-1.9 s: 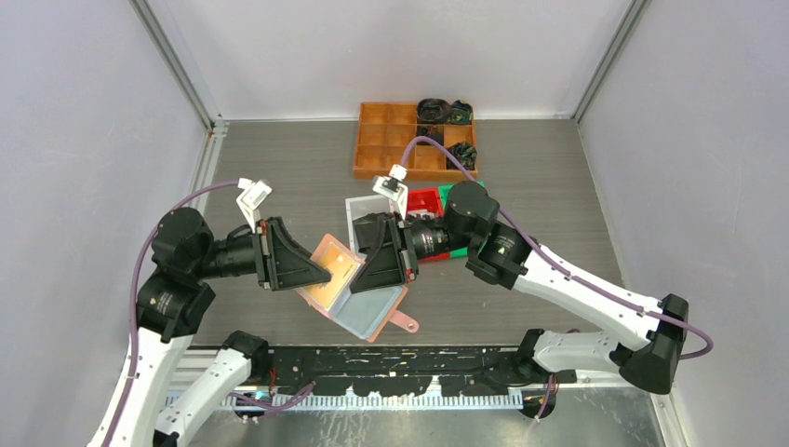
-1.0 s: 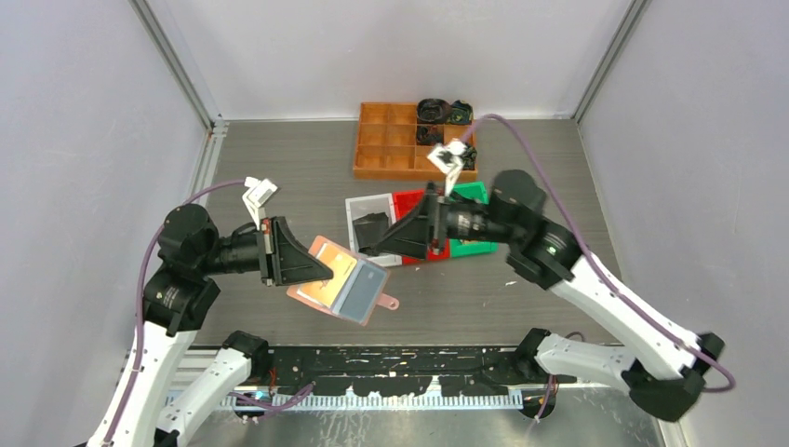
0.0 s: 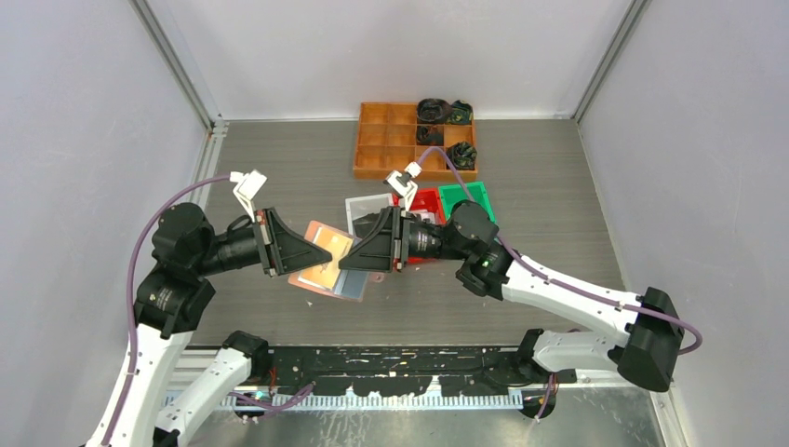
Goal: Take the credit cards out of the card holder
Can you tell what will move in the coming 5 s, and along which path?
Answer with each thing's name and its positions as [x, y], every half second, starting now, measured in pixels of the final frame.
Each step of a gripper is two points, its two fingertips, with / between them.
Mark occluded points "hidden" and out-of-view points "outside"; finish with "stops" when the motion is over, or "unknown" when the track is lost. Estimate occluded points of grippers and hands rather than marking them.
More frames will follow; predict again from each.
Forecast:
orange credit card: [327, 257] [333, 261] [339, 266] [360, 257] [392, 239] [424, 221] [449, 217] [470, 224] stops
robot's left gripper: [331, 252]/[331, 252] [330, 253]/[330, 254] [331, 256]/[331, 256] [329, 254]/[329, 254] [329, 251]/[329, 251] [323, 251]/[323, 253] [321, 261]/[321, 263] stops
robot's right gripper: [338, 264]/[338, 262] [339, 263]/[339, 263] [347, 267]/[347, 267] [351, 268]/[349, 266] [346, 264]/[346, 264] [415, 215]/[415, 215] [460, 209]/[461, 209] [474, 201]/[475, 201] [477, 209]/[478, 210] [470, 205]/[481, 218] [467, 203]/[478, 217]

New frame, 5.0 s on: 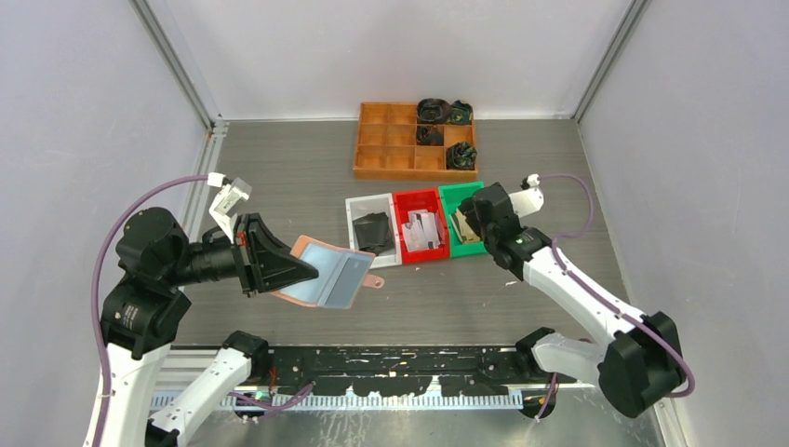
pink card holder with blue sleeves: [325, 273] [325, 283] [327, 285] [328, 287] [329, 286] [329, 271] [330, 263] [331, 260] [332, 255] stops
robot's left gripper: [318, 265]/[318, 268] [319, 273]/[319, 276] [320, 279]/[319, 281] [320, 274]/[320, 278] [317, 285]/[317, 287] [319, 264]/[319, 265] [319, 258]/[319, 259] stops
robot's right gripper: [465, 202]/[476, 216] [378, 206]/[386, 198] [353, 289]/[345, 269] [339, 287]/[339, 285] [333, 280]/[334, 277] [366, 296]/[363, 288] [365, 281]/[364, 278] [365, 283]/[365, 279] [366, 286]/[366, 281] [363, 282]/[363, 277] [355, 278]/[355, 273]

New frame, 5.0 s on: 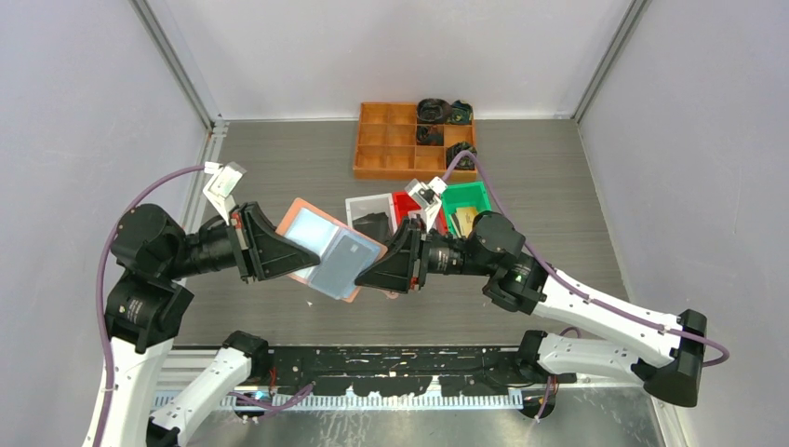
robot's right gripper: [355, 278]/[355, 272] [350, 271]/[349, 262] [348, 274]/[347, 264] [360, 289]/[358, 277] [365, 291]/[363, 284] [363, 285]/[362, 282] [358, 284]/[358, 278] [356, 281]/[357, 270] [343, 268]/[347, 260] [338, 268]/[338, 262] [341, 267]/[341, 266]

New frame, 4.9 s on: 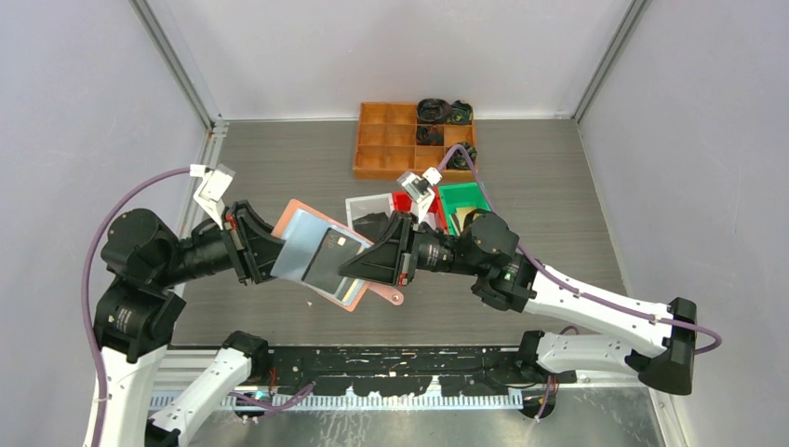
pink card holder with blue sleeves: [324, 254] [341, 251] [340, 257] [339, 257] [337, 261] [336, 279] [333, 296] [325, 284] [318, 253] [321, 259] [321, 277]
black credit card: [333, 261] [350, 258] [347, 262] [347, 261] [348, 272] [349, 293] [345, 311] [333, 304] [320, 277] [315, 276] [315, 289]
robot's left gripper: [314, 247]/[315, 252] [306, 235]/[309, 247] [308, 242]/[311, 253] [308, 240]/[311, 250] [309, 252]/[309, 255] [310, 273]/[310, 275] [312, 294]/[312, 296] [307, 273]/[312, 291] [314, 265]/[315, 276] [311, 278]/[311, 281] [310, 294]/[310, 297]
robot's right gripper: [339, 266]/[339, 265] [357, 265]/[357, 263] [354, 268]/[354, 266] [353, 267]/[353, 265] [347, 271]/[348, 268] [367, 287]/[373, 255] [328, 295]/[329, 274] [316, 275]/[316, 274] [328, 234]/[328, 233] [322, 254]/[325, 240] [327, 271]/[330, 258]

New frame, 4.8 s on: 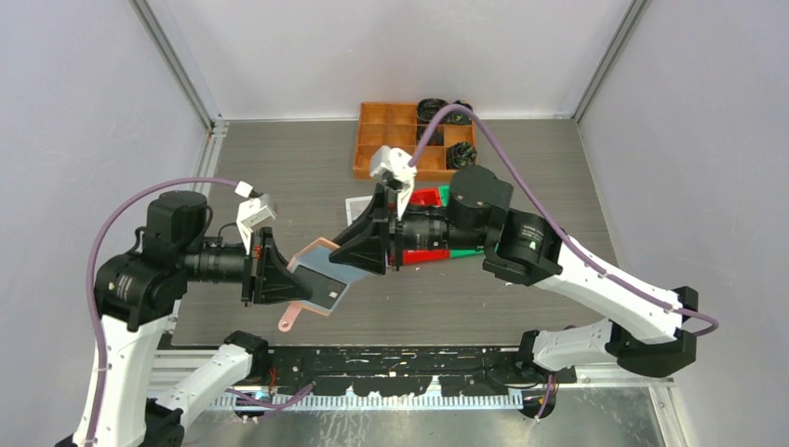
pink card holder with blue sleeves: [324, 277] [316, 279] [320, 261] [323, 259] [324, 262] [330, 252] stops
black credit card: [317, 286] [311, 294] [307, 273] [311, 270] [311, 273] [315, 257] [316, 261] [316, 265] [316, 268] stops
robot's left gripper: [311, 288]/[312, 291] [306, 297]/[307, 306] [308, 287]/[310, 297] [310, 286]/[310, 291] [310, 287]/[311, 290] [312, 273]/[314, 275] [311, 276]/[312, 278] [311, 284]/[312, 287] [313, 285]/[314, 287] stops
robot's right gripper: [329, 257]/[331, 244] [329, 274]/[330, 271] [335, 263]/[335, 260] [335, 263]/[335, 261] [337, 264]/[337, 262] [369, 233]/[375, 218] [324, 252]/[331, 242] [329, 267]/[332, 260] [326, 266]/[326, 263] [328, 264]/[327, 263] [338, 266]/[338, 266]

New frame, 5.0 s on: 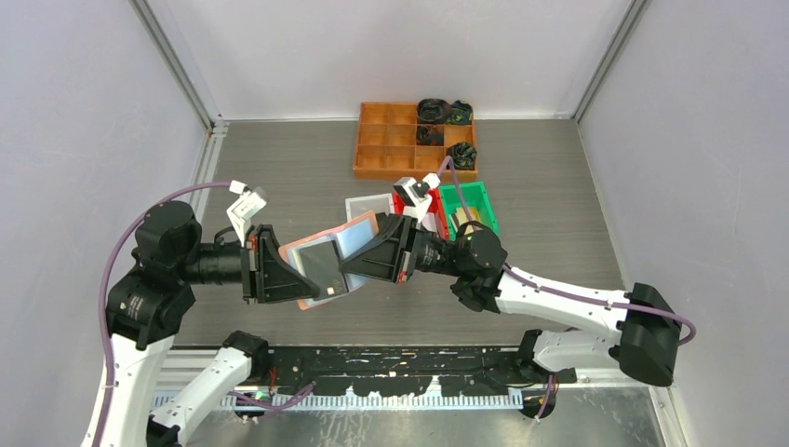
black credit card: [322, 269] [334, 266] [333, 262] [383, 217] [405, 200] [380, 219] [375, 228] stops
robot's right gripper: [339, 266]/[339, 266] [349, 266]/[348, 264] [339, 270]/[338, 269] [389, 245]/[389, 245] [407, 198]/[407, 198] [379, 223]/[379, 223] [366, 222]/[379, 224] [369, 170]/[386, 173] [359, 236]/[358, 226] [343, 263]/[344, 261] [345, 259]/[346, 257]

